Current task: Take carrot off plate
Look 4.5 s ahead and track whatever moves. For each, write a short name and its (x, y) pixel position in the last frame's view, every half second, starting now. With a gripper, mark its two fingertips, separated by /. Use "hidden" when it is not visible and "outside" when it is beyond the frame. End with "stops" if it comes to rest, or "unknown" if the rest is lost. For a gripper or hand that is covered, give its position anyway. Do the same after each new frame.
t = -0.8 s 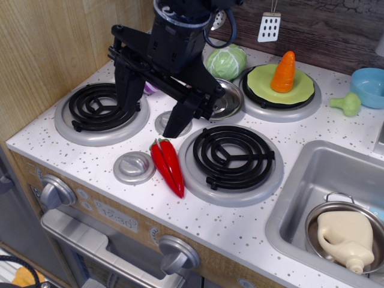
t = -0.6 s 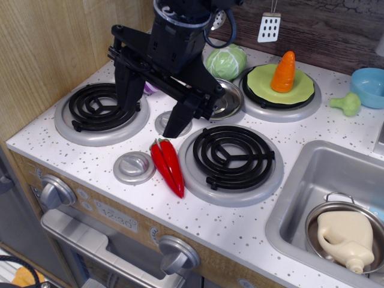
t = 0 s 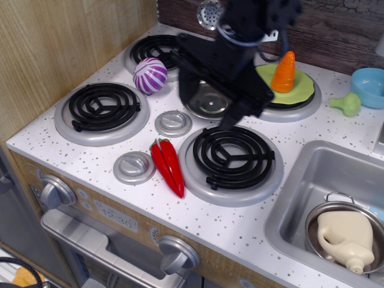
orange toy carrot: (284, 73) (284, 73) (284, 73) (284, 73) (284, 73) (280, 73) (276, 72) (290, 89) (301, 112) (302, 130)
black robot gripper: (184, 101)/(224, 128) (224, 92)/(261, 113) (237, 80)/(272, 99) (251, 68)/(284, 84) (264, 56)/(295, 70) (270, 62)/(290, 72) (270, 61)/(289, 70) (282, 77)/(303, 86) (293, 101)/(316, 109) (292, 112)/(321, 124)

